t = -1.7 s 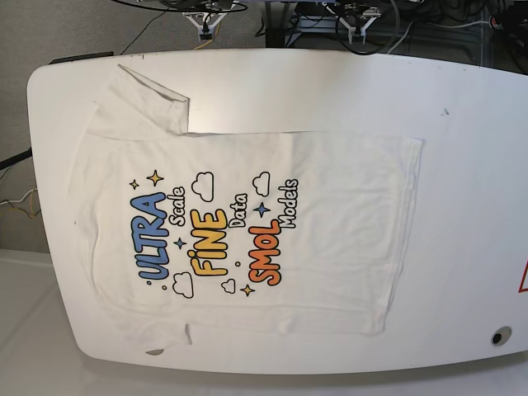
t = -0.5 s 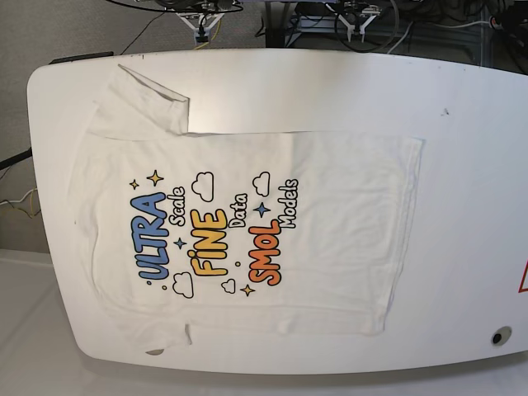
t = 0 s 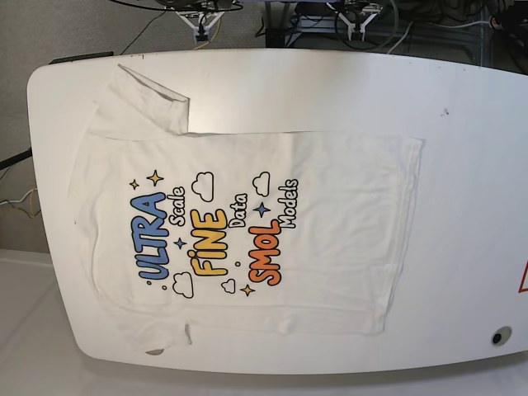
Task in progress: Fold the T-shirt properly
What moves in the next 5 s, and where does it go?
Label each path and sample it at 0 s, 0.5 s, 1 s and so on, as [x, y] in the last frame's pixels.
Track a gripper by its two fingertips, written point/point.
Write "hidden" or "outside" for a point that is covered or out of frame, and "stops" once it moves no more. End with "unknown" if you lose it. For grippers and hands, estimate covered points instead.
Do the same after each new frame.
robot's left gripper: [348, 10]/[348, 10] [348, 8]/[348, 8] [348, 10]/[348, 10] [348, 8]/[348, 8] [347, 8]/[347, 8] [347, 8]/[347, 8] [347, 7]/[347, 7] [348, 7]/[348, 7] [348, 8]/[348, 8] [350, 9]/[350, 9] [365, 9]/[365, 9]
robot's right gripper: [212, 7]/[205, 8] [210, 8]/[204, 8] [210, 9]/[205, 9] [210, 9]/[205, 9] [210, 9]/[205, 10] [210, 10]/[205, 11] [210, 12]/[205, 12] [210, 12]/[205, 13] [209, 13]/[204, 13] [209, 12]/[204, 12] [200, 1]/[195, 1]

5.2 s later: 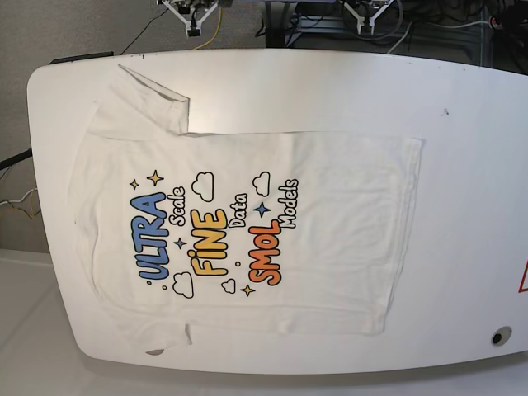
robot's left gripper: [358, 7]/[358, 7] [347, 11]/[347, 11] [361, 26]/[361, 26] [365, 14]/[365, 14] [360, 25]/[360, 25] [381, 2]/[381, 2] outside [407, 15]/[407, 15] [443, 69]/[431, 64] [429, 78]/[421, 73] [431, 108]/[411, 97]
robot's right gripper: [203, 8]/[198, 8] [207, 12]/[202, 12] [202, 5]/[197, 5] outside [199, 7]/[194, 7] outside outside [145, 1]/[140, 2] [124, 54]/[118, 55] [130, 75]/[124, 76] [106, 109]/[92, 112]

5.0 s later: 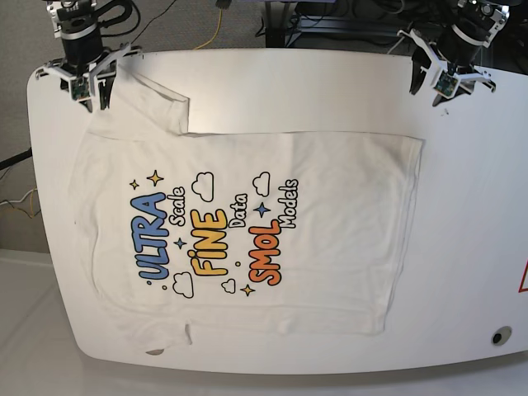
robot's left gripper: [431, 108]/[411, 97] [431, 120]/[412, 110] [445, 135]/[428, 129] [441, 134]/[417, 123] [436, 132]/[412, 120] [452, 149]/[429, 140] [457, 151]/[435, 145] [456, 147]/[433, 142] [446, 139]/[424, 133] [442, 137]/[421, 132] [447, 137]/[427, 135]
robot's right gripper: [106, 109]/[92, 112] [112, 119]/[81, 122] [100, 152]/[68, 153] [64, 136]/[37, 131] [67, 133]/[45, 126] [77, 148]/[55, 142] [81, 145]/[61, 137] [84, 145]/[65, 137] [86, 146]/[66, 139] [89, 147]/[70, 141] [94, 149]/[75, 144]

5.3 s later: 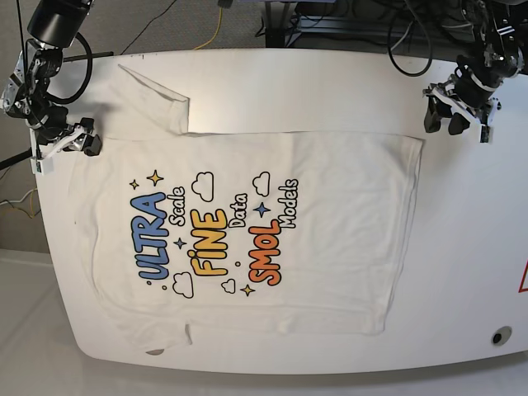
white printed T-shirt: [234, 221] [234, 221] [234, 221] [234, 221] [234, 221] [234, 221] [234, 220] [239, 204] [243, 188] [245, 173] [245, 160]
robot's left gripper: [450, 136]/[430, 133] [441, 134]/[421, 133] [440, 137]/[422, 138] [438, 144]/[421, 146] [433, 147]/[418, 149] [408, 147]/[406, 147] [413, 147]/[413, 147] [425, 138]/[425, 138] [442, 112]/[442, 112] [458, 99]/[458, 99] [468, 90]/[467, 90]
robot's right gripper: [99, 150]/[79, 146] [108, 152]/[88, 149] [109, 151]/[89, 149] [109, 151]/[89, 148] [108, 152]/[88, 149] [102, 152]/[96, 151] [101, 152]/[99, 151] [90, 149]/[88, 149] [88, 126]/[86, 126] [79, 113]/[77, 113] [70, 96]/[68, 96]

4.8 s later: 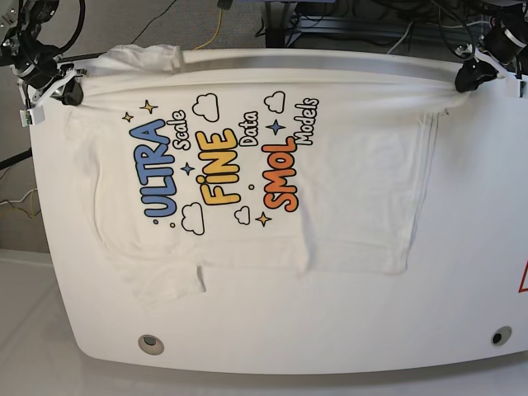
white printed T-shirt: [246, 163] [243, 156] [243, 156] [228, 155] [220, 152] stops
robot's left gripper: [466, 93]/[466, 93] [466, 86]/[466, 86] [466, 84]/[466, 84] [457, 106]/[457, 106] [440, 136]/[440, 136] [457, 114]/[443, 112] [426, 122]/[414, 118] [429, 130]/[416, 126] [436, 123]/[423, 119] [432, 129]/[418, 125] [456, 148]/[442, 145]
robot's right gripper: [75, 102]/[73, 102] [67, 94]/[65, 93] [67, 101]/[65, 101] [61, 115]/[59, 115] [67, 133]/[65, 133] [79, 119]/[56, 120] [69, 132]/[43, 133] [61, 177]/[34, 175] [83, 166]/[61, 164] [98, 156]/[78, 153] [92, 168]/[71, 166]

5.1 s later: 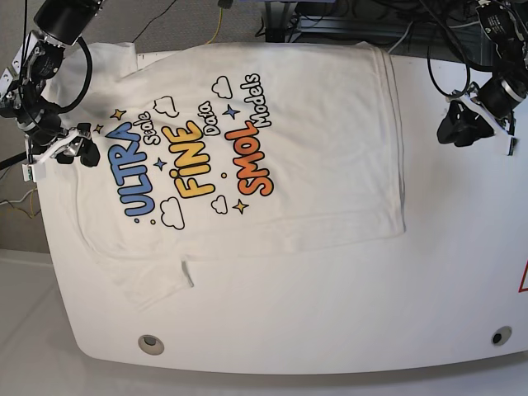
white printed T-shirt: [218, 154] [218, 154] [218, 154] [218, 154] [218, 154] [218, 154] [219, 154] [225, 156] [233, 159] [239, 162] [239, 162]
robot's left gripper: [457, 146]/[443, 143] [444, 132]/[431, 129] [420, 138]/[406, 132] [379, 129]/[375, 127] [364, 116]/[362, 115] [363, 101]/[360, 100] [363, 108]/[360, 107] [358, 121]/[356, 121] [370, 136]/[367, 135] [395, 146]/[393, 145] [394, 147]/[392, 147]
robot's right gripper: [93, 164]/[71, 162] [85, 150]/[64, 146] [79, 141]/[57, 137] [81, 141]/[59, 137] [82, 133]/[61, 129] [82, 133]/[61, 130] [80, 142]/[58, 141] [79, 152]/[55, 152] [82, 157]/[58, 157] [82, 162]/[58, 161] [105, 175]/[93, 175]

